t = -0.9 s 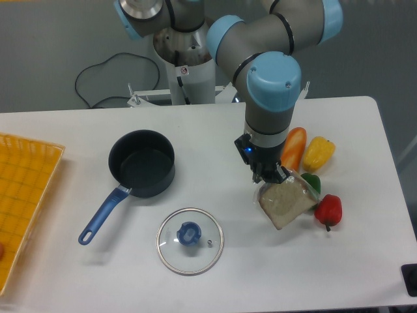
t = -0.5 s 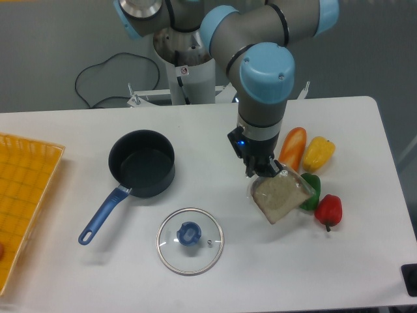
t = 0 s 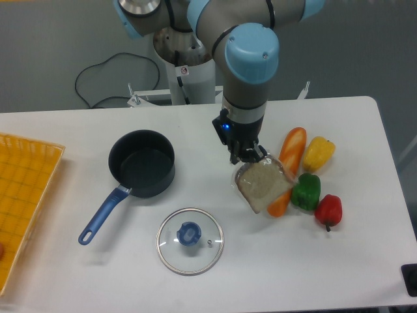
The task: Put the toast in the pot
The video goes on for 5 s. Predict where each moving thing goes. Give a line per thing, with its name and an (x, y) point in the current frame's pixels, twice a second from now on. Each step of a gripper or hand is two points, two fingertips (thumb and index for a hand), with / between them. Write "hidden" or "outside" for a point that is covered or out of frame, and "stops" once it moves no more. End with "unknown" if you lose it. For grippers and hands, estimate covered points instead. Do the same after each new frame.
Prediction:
toast slice in clear wrap: (263, 184) (238, 169) (215, 156) (195, 143) (175, 136) (156, 138) (146, 137) (140, 138) (136, 141) (133, 143) (131, 145)
gripper: (236, 160)/(236, 160) (214, 146)/(214, 146) (191, 129)/(191, 129) (170, 117)/(170, 117) (145, 109)/(145, 109) (126, 111)/(126, 111) (116, 111)/(116, 111) (106, 112)/(106, 112) (105, 116)/(105, 116) (105, 121)/(105, 121) (98, 121)/(98, 121)

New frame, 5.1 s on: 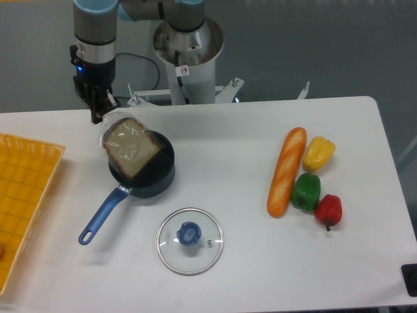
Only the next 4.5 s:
toast slice in clear wrap: (130, 145) (132, 147) (134, 149) (136, 153) (139, 157) (140, 159) (141, 160) (145, 162) (182, 155) (197, 145)
dark pot with blue handle: (136, 171) (136, 171) (136, 171) (136, 171) (136, 171) (136, 171) (137, 172) (141, 174) (175, 165) (191, 153)
human hand: outside outside outside outside outside outside (88, 226)/(86, 220) (86, 223)/(88, 220) (109, 194)/(108, 194) (124, 175)/(120, 179)
gripper: (97, 121)/(97, 121) (96, 123)/(96, 123) (102, 126)/(102, 126) (108, 132)/(108, 132) (116, 140)/(102, 128) (123, 143)/(100, 123) (145, 151)/(122, 134) (183, 157)/(158, 139) (220, 173)/(193, 154) (241, 185)/(213, 164)

